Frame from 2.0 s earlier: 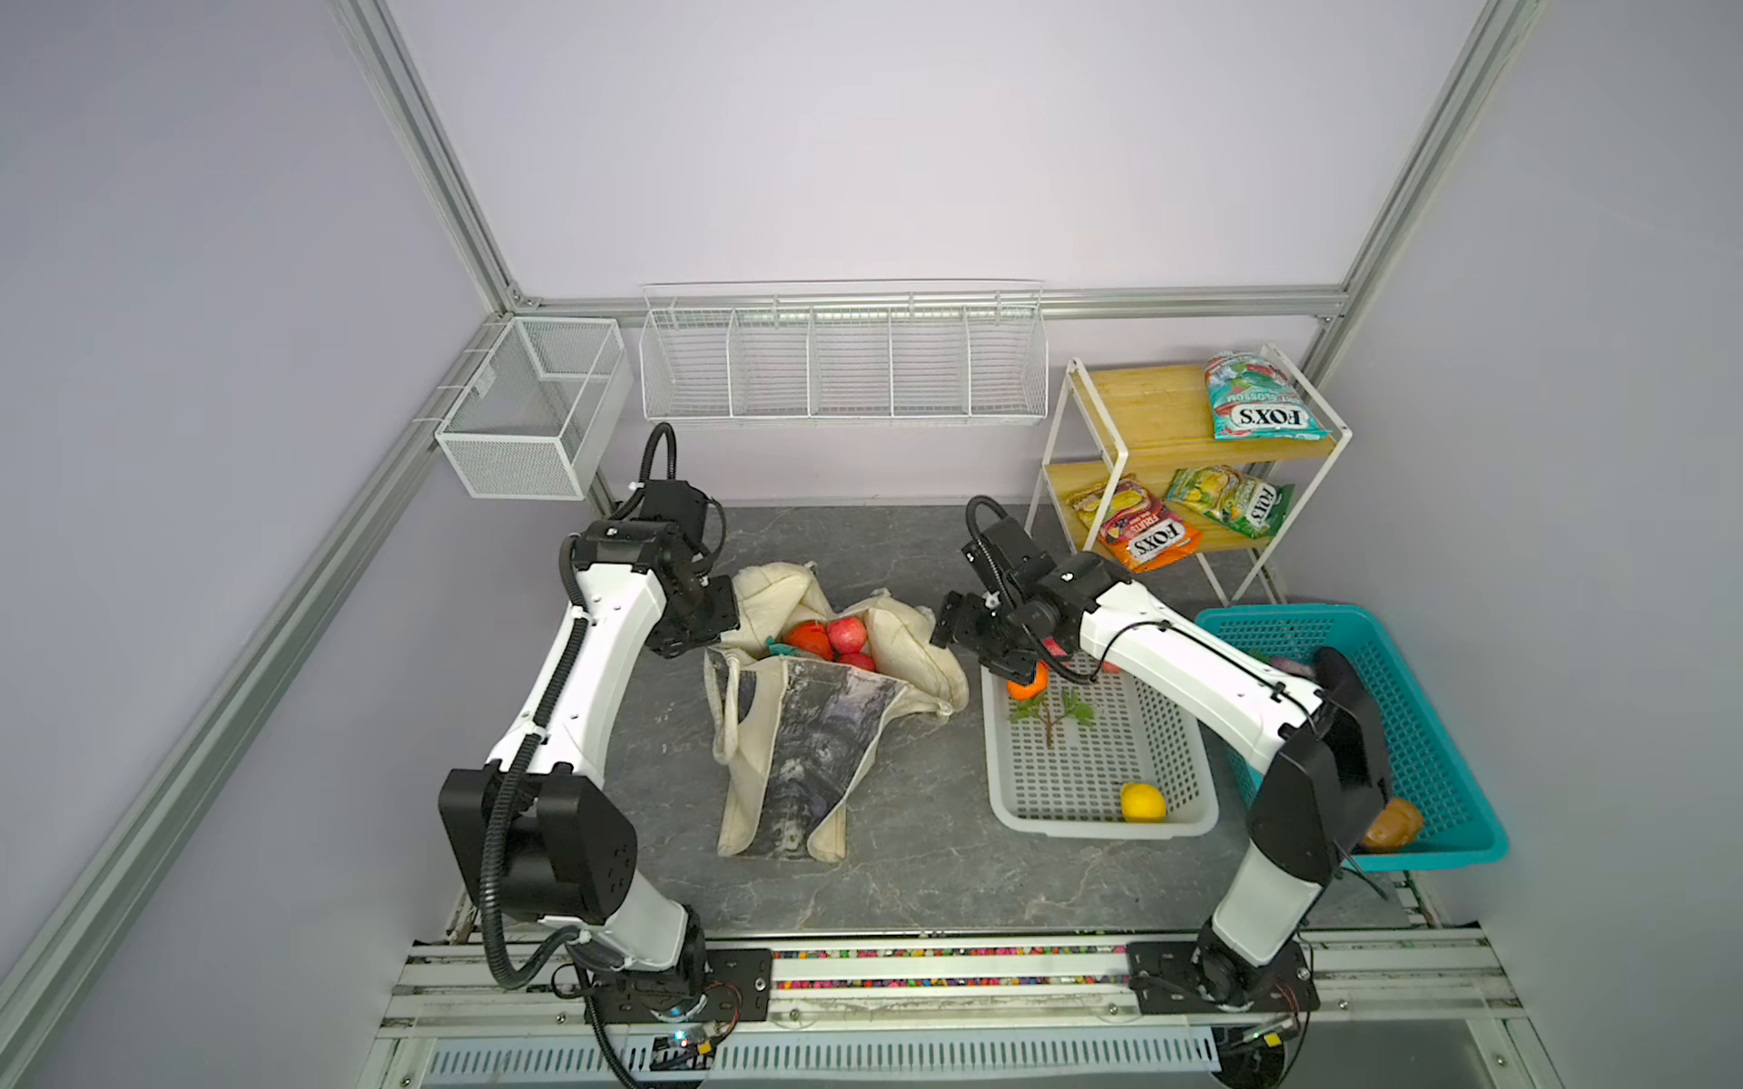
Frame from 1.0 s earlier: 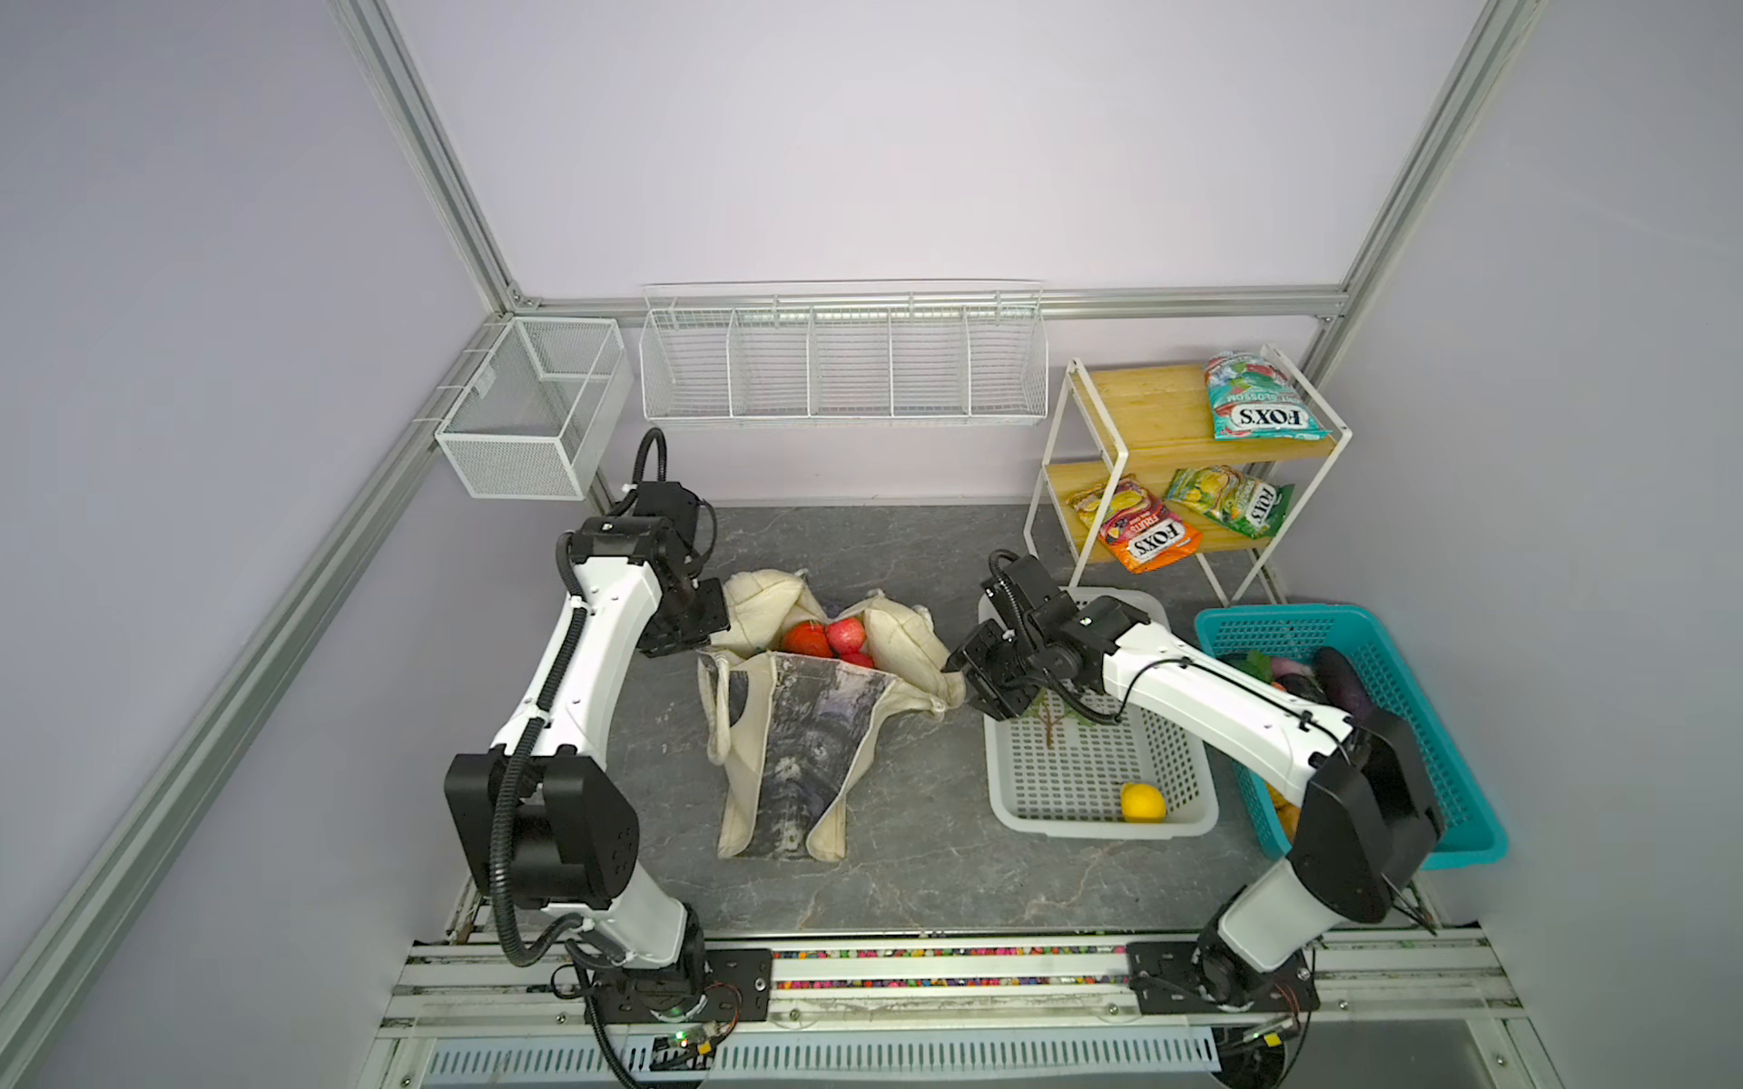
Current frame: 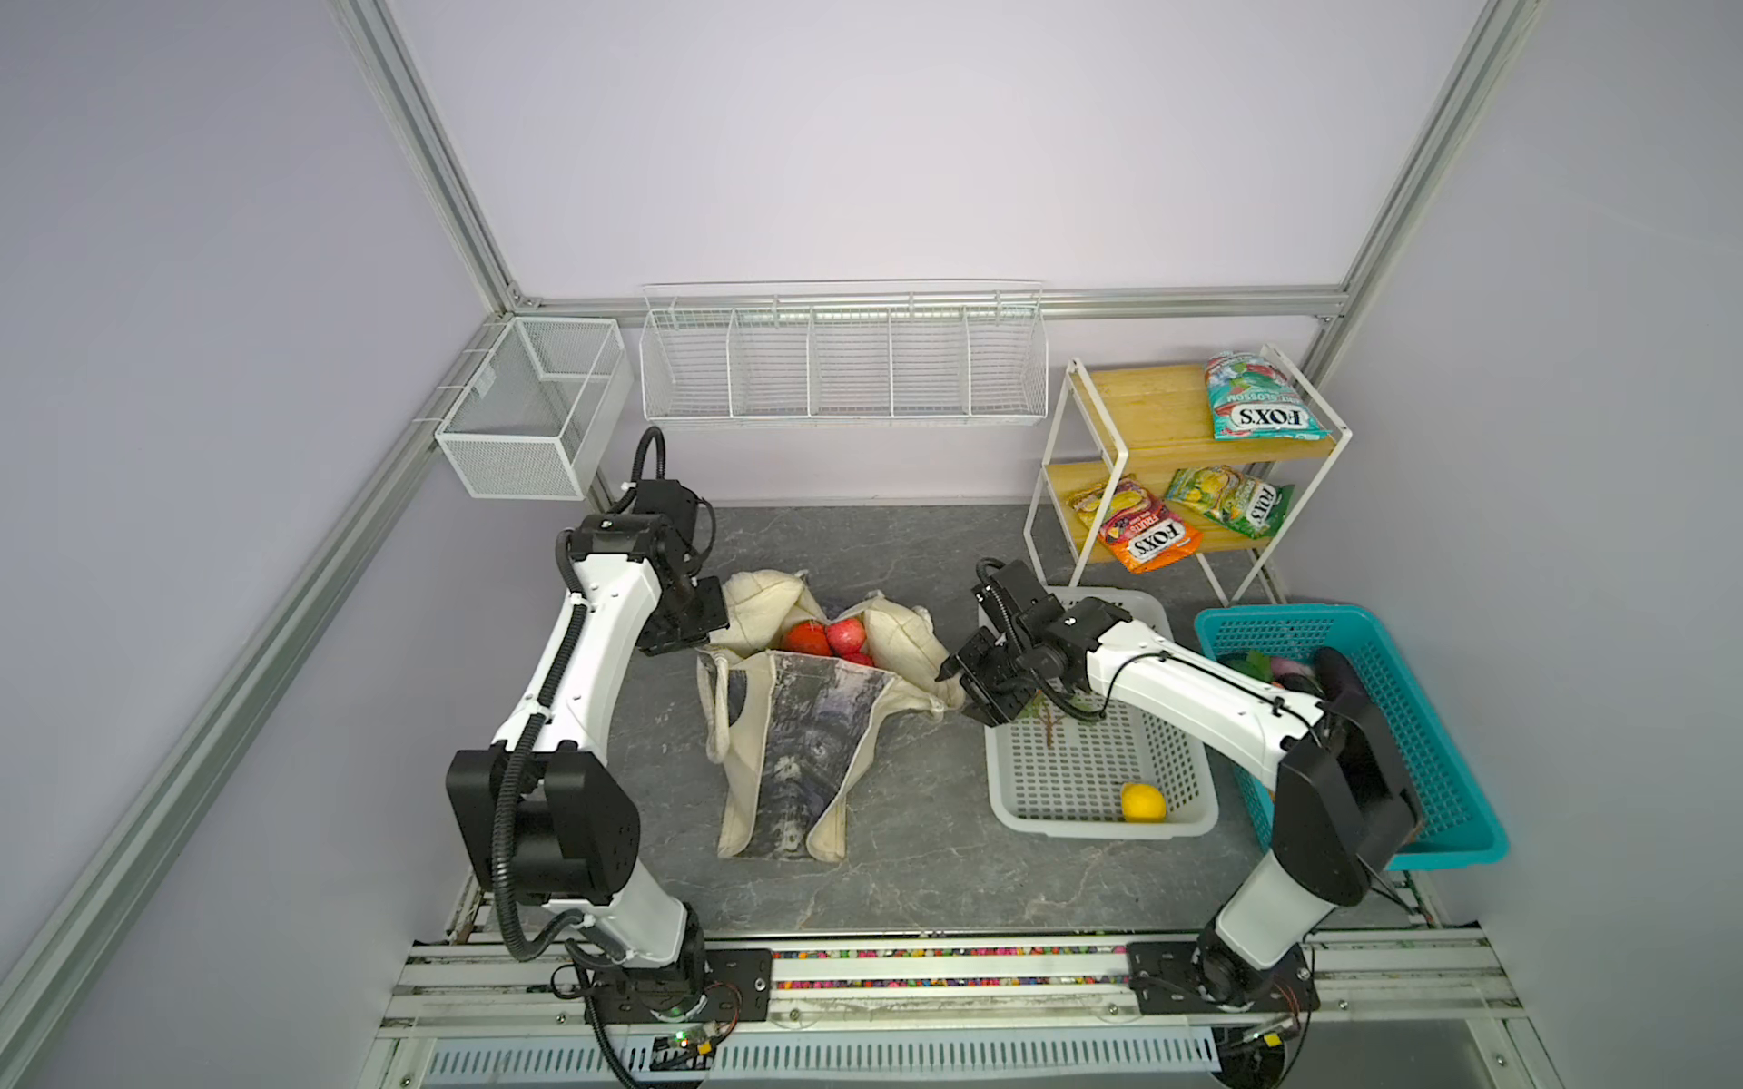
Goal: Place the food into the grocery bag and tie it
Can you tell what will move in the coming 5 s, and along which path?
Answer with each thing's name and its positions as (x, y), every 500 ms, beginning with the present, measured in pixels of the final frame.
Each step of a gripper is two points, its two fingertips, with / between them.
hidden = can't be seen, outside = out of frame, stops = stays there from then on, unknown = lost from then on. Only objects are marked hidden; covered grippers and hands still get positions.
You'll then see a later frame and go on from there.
cream canvas grocery bag: (825, 702) (816, 669) (809, 642) (812, 653) (814, 645) (837, 640) stops
red apple: (847, 634) (839, 606) (832, 584) (839, 596) (842, 594) (870, 581) stops
red apple: (858, 664) (858, 639) (855, 619) (844, 632) (850, 621) (878, 611) (884, 614) stops
red apple: hidden hidden (826, 610) (787, 621) (793, 613) (821, 600) stops
robot's left gripper: (701, 642)/(703, 642) (704, 641)/(706, 640) (736, 575)/(738, 575) (755, 595)/(756, 594) (762, 581)/(764, 580) (764, 599)/(766, 598) (746, 597)/(770, 589) (715, 589)/(757, 575) (658, 628)/(690, 597) (714, 682)/(740, 648) (741, 693)/(758, 669)
robot's right gripper: (938, 680)/(962, 710) (931, 690)/(937, 697) (848, 569)/(850, 569) (859, 624)/(861, 624) (870, 604)/(872, 605) (884, 617)/(888, 617) (876, 616)/(897, 617) (879, 608)/(911, 608) (897, 599)/(923, 599) stops

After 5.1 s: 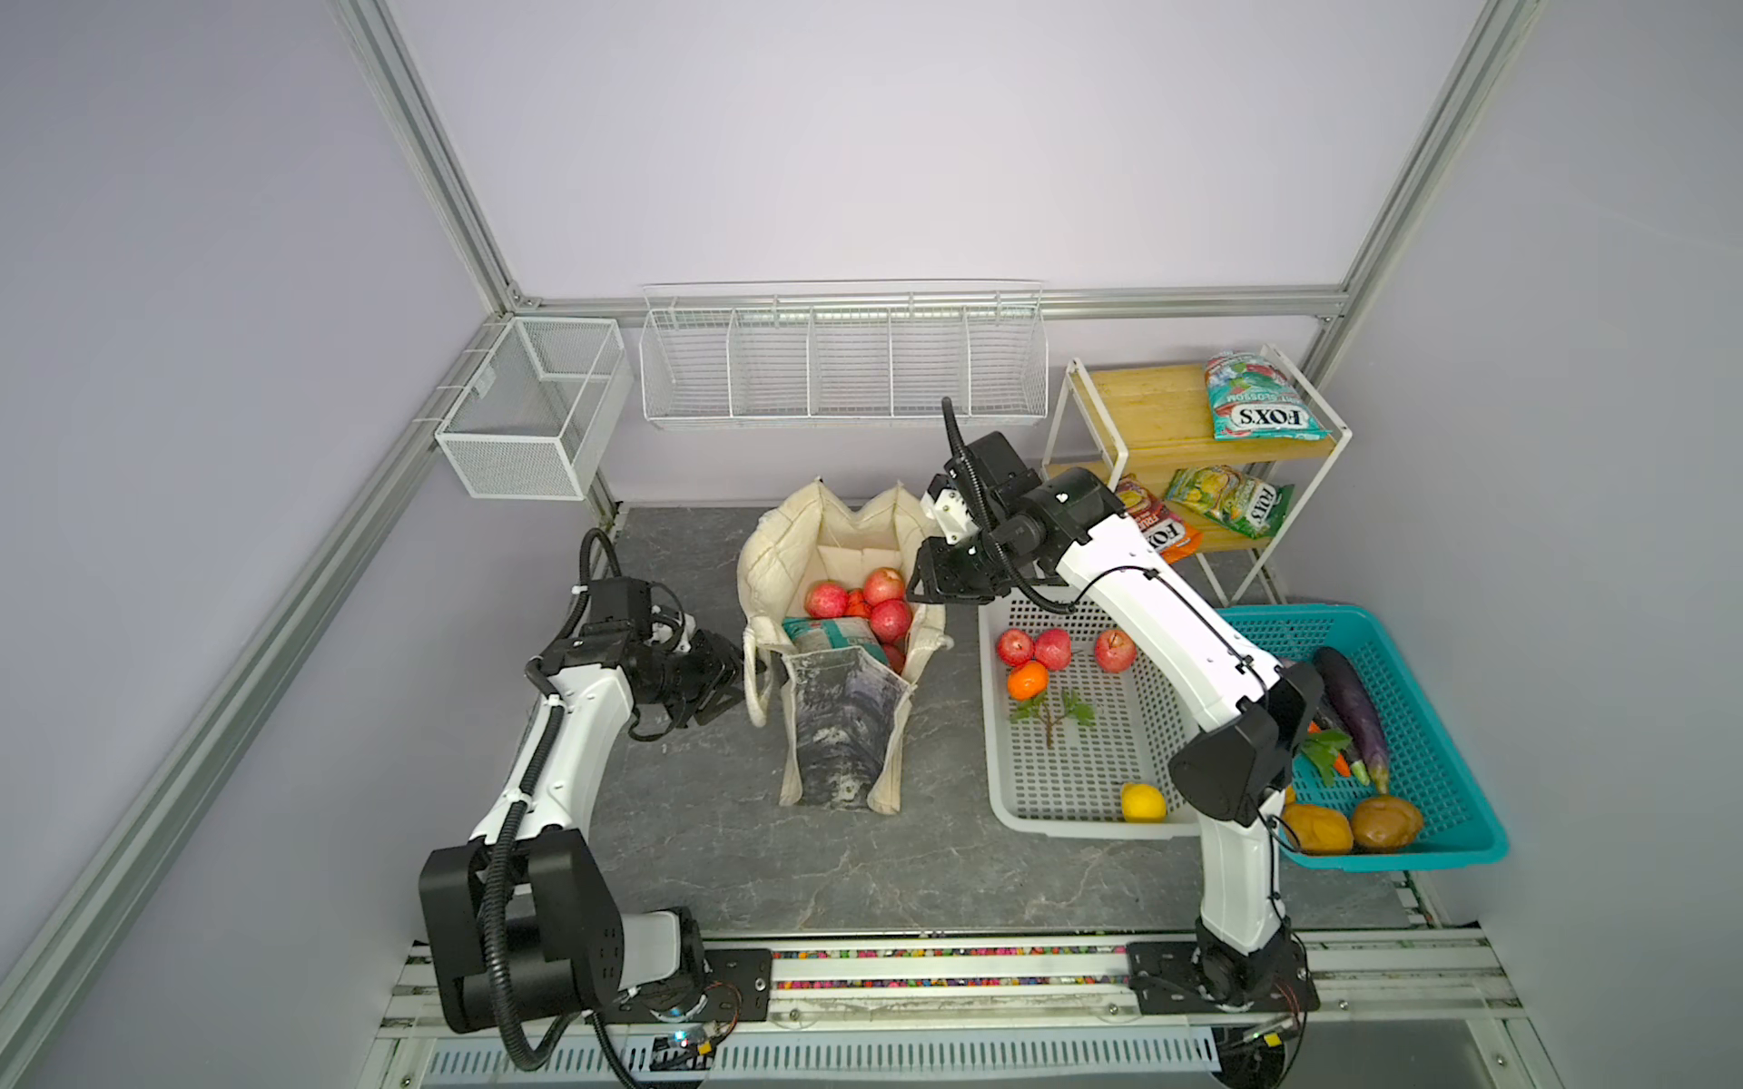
robot's left gripper: (744, 693)/(763, 667) (764, 689)/(780, 670) (772, 686)/(779, 677) (734, 663)/(737, 660) (671, 609)/(674, 607) (643, 591)/(646, 588) (627, 593)/(630, 590) stops
robot's right gripper: (909, 596)/(935, 596) (910, 595)/(935, 596) (910, 599)/(935, 600) (910, 598)/(934, 599) (905, 577)/(928, 578) (941, 537)/(973, 546) (986, 578)/(1012, 602) (937, 606)/(958, 636) (916, 632)/(933, 657) (920, 637)/(927, 647) (971, 588)/(977, 594)

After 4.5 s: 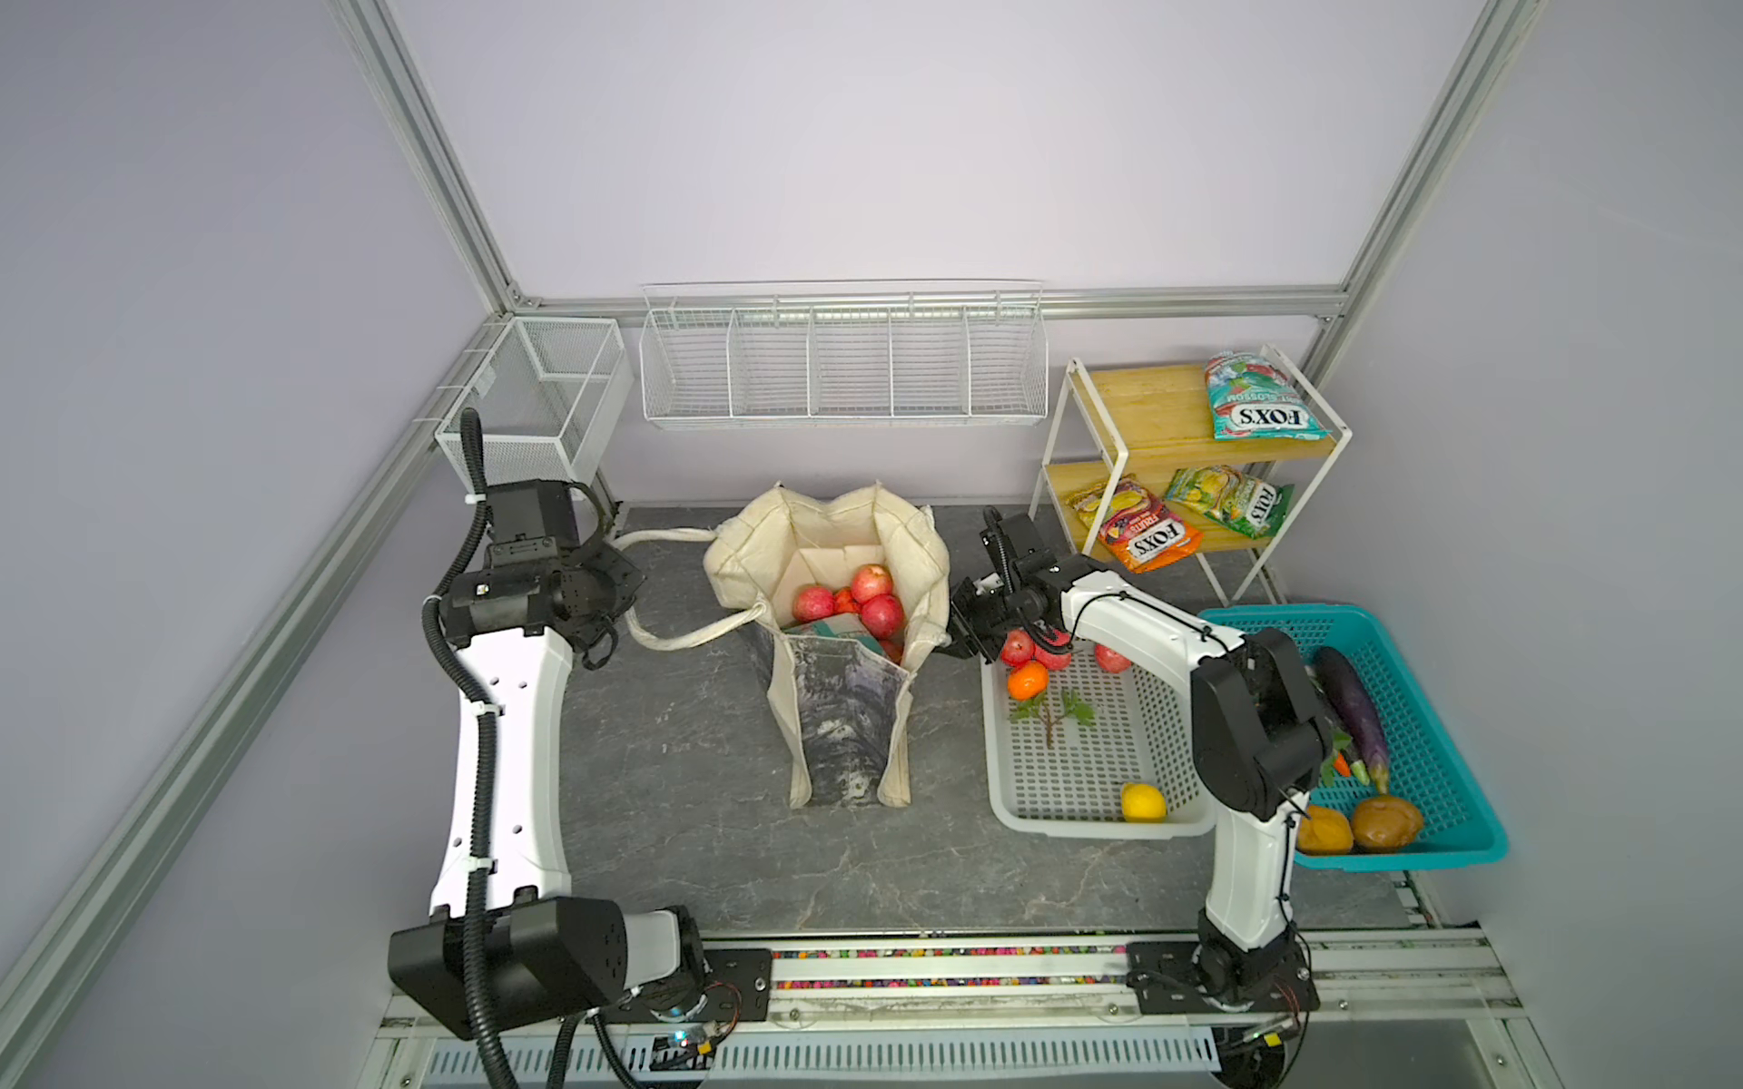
cream canvas grocery bag: (831, 637) (834, 637) (838, 637) (843, 635) (857, 639) stops
robot's left gripper: (618, 593)/(621, 590) (616, 593)/(618, 589) (626, 578)/(628, 574) (677, 504)/(680, 501) (766, 462)/(769, 460) (823, 457)/(826, 455) (860, 476)/(862, 474) (871, 499)/(873, 497) (852, 516)/(888, 493) (797, 467)/(824, 432) (828, 482)/(843, 450)
robot's right gripper: (919, 637)/(926, 648) (968, 594)/(974, 599) (974, 539)/(979, 542) (951, 509)/(955, 510) (899, 508)/(902, 507) (860, 528)/(863, 526) (839, 511)/(842, 509) (836, 492)/(839, 490) (843, 484)/(846, 482) (849, 493)/(852, 491) (854, 494)/(856, 492)

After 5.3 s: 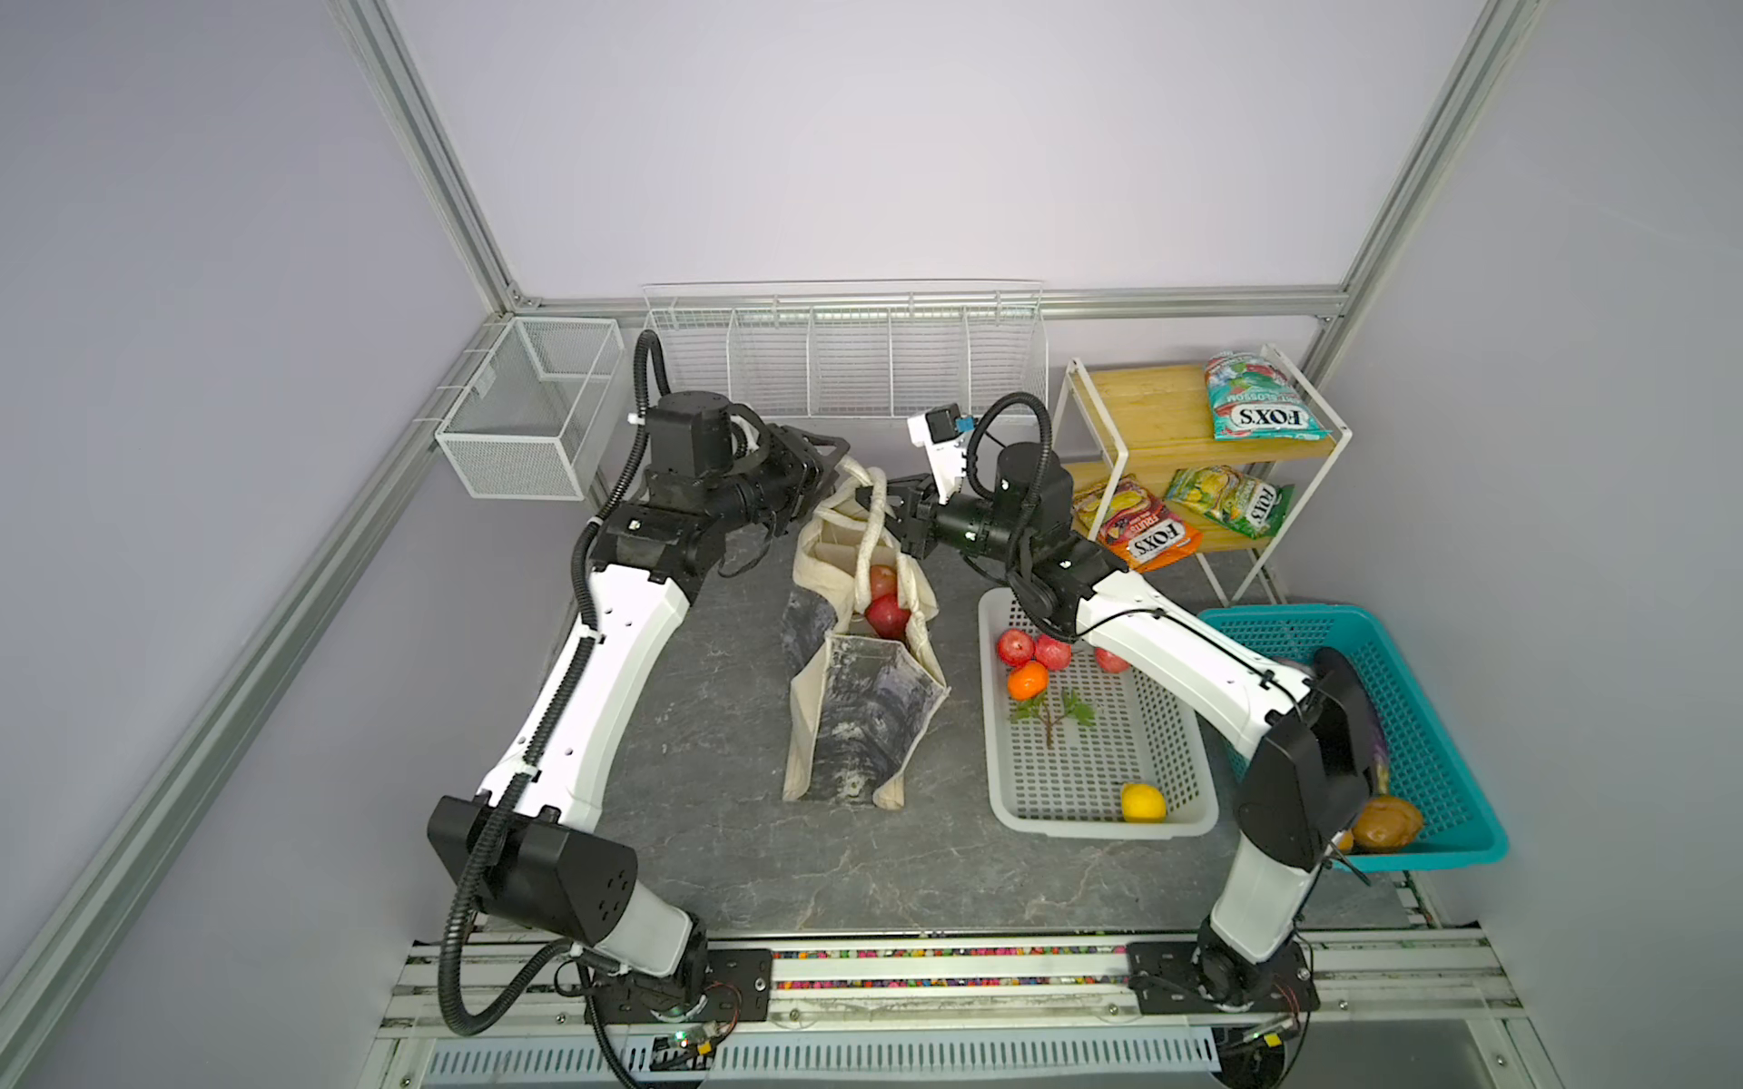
robot's left gripper: (836, 472)/(846, 446) (847, 470)/(853, 457) (850, 477)/(852, 475) (855, 482)/(856, 479) (880, 515)/(882, 512) (883, 480)/(884, 478) (879, 455)/(880, 452) (873, 472)/(875, 470) (875, 473)/(877, 471) (888, 472)/(889, 470) (897, 479)/(898, 478)
robot's right gripper: (855, 495)/(858, 493) (858, 500)/(861, 499) (857, 507)/(865, 500) (857, 489)/(865, 482) (860, 475)/(870, 466) (939, 463)/(954, 451) (942, 520)/(949, 505) (896, 540)/(898, 521) (886, 539)/(882, 520) stops

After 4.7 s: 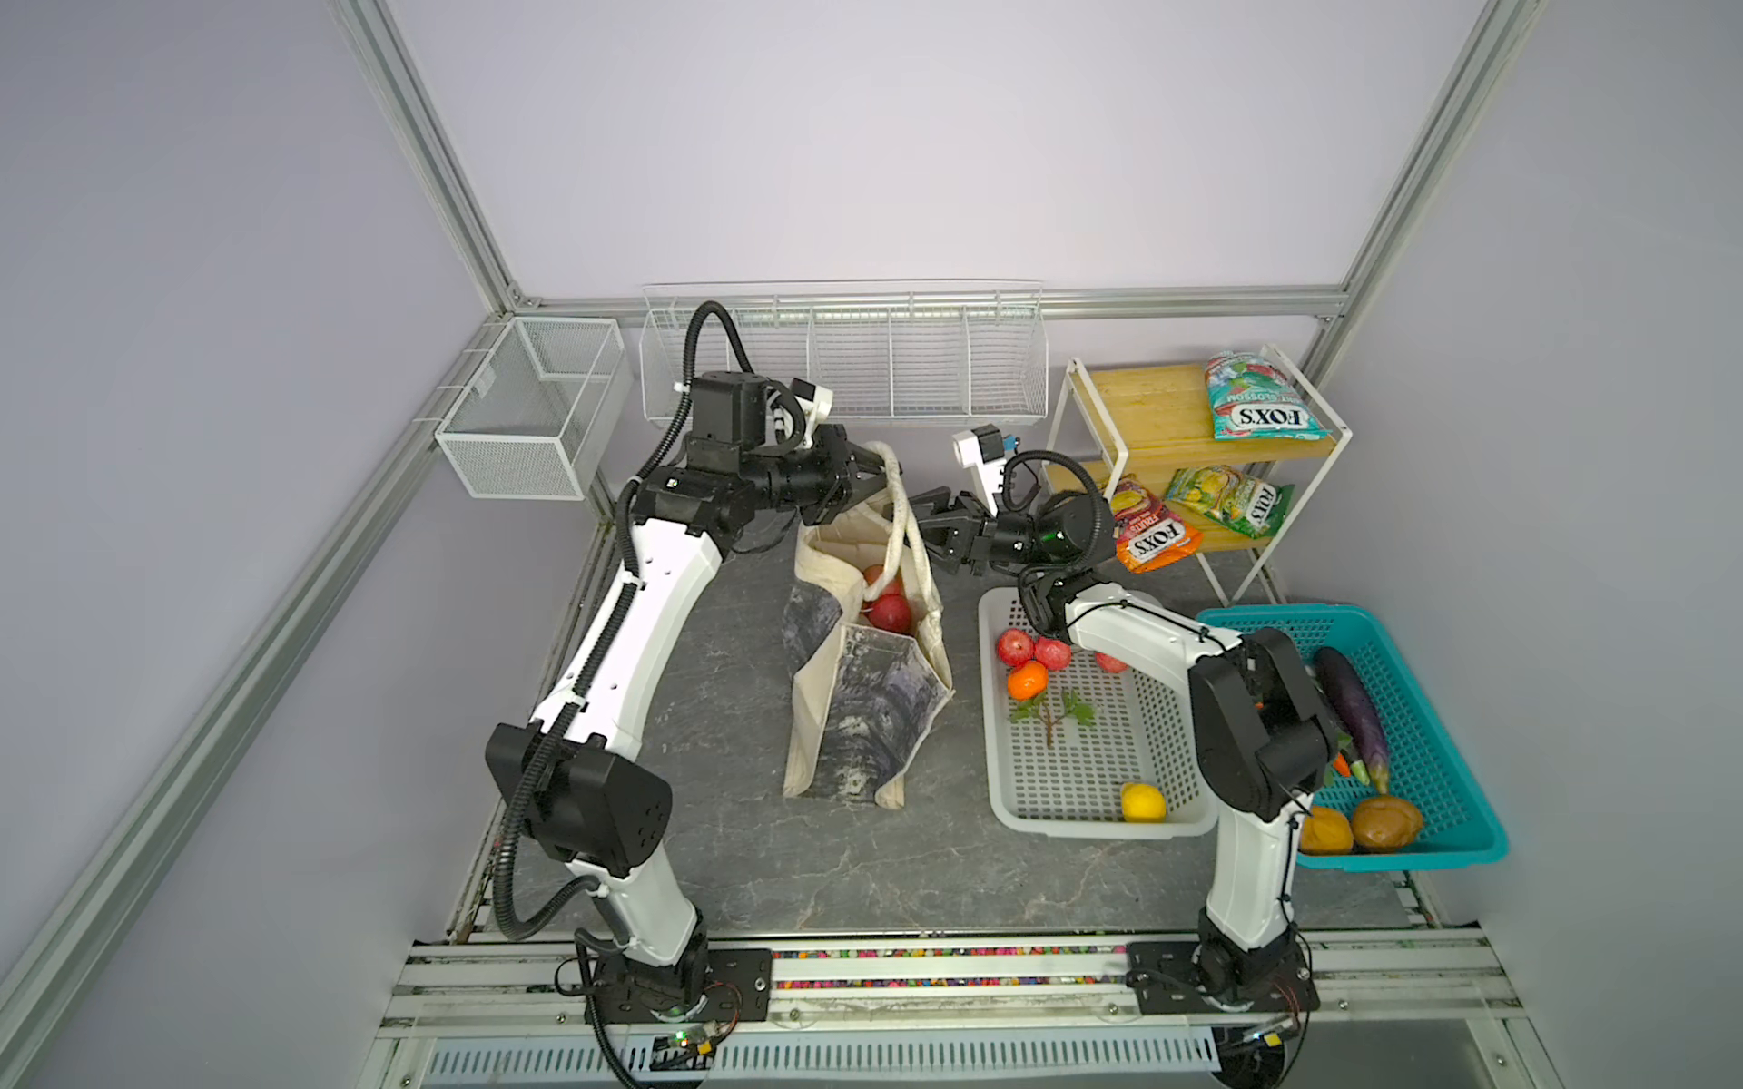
red apple: (880, 583) (879, 583) (878, 583) (878, 583) (882, 585) (884, 585) (888, 585) hidden hidden (920, 580) (916, 580)
red apple: (888, 615) (887, 614) (886, 613) (886, 613) (890, 615) (892, 617) (895, 620) (903, 619) (916, 612) stops
robot's left gripper: (897, 473)/(898, 472) (902, 483)/(904, 482) (902, 480)/(904, 478) (905, 488)/(907, 487) (906, 479)/(908, 478) (913, 477)/(915, 476) (926, 482)/(928, 481) (944, 479)/(946, 477) (964, 455)/(965, 453) (959, 462)/(960, 460) (949, 467)/(949, 466)
robot's right gripper: (893, 530)/(883, 513) (896, 528)/(884, 512) (897, 525)/(885, 509) (914, 527)/(902, 512) (921, 525)/(910, 506) (937, 527)/(941, 506) (945, 538)/(950, 518) (950, 537)/(956, 520) (938, 533)/(932, 516) (930, 524)/(919, 504) (920, 522)/(910, 504)

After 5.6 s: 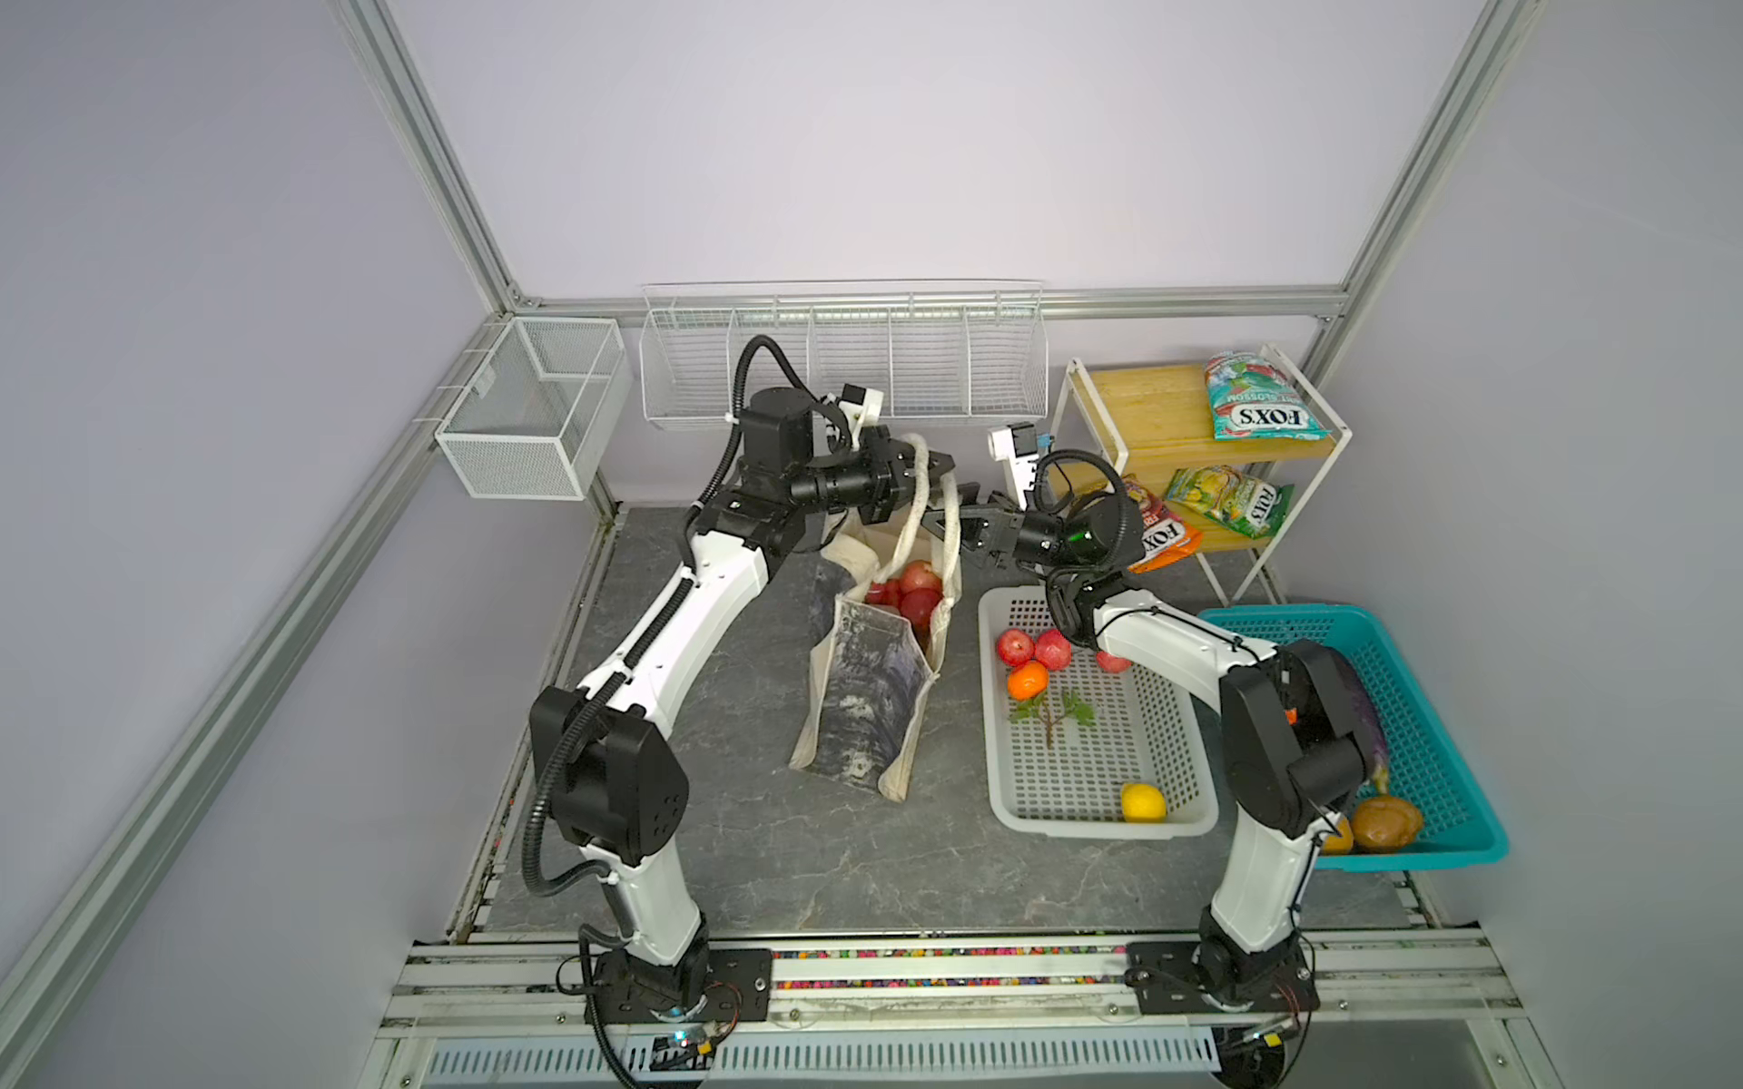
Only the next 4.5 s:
red apple: (918, 580) (926, 585) hidden hidden hidden hidden hidden hidden (882, 580) hidden
teal snack packet: hidden hidden (888, 640) (869, 637) (843, 635) (832, 633) (841, 636) (873, 650) hidden hidden
robot's left gripper: (949, 468)/(950, 466) (938, 470)/(940, 469) (902, 487)/(905, 486) (892, 497)/(895, 497) (883, 510)/(886, 509) (878, 512)/(880, 511) (874, 515)/(876, 515) (858, 525)/(860, 524) (821, 539)/(823, 538) (769, 564)/(771, 562)
robot's right gripper: (922, 517)/(912, 500) (912, 512)/(902, 499) (905, 515)/(895, 502) (888, 526)/(879, 518) (862, 552)/(855, 543) (844, 561)/(839, 553) (845, 563)/(845, 562) (888, 573)/(888, 571) (903, 569)/(904, 566) (928, 545)/(930, 544)

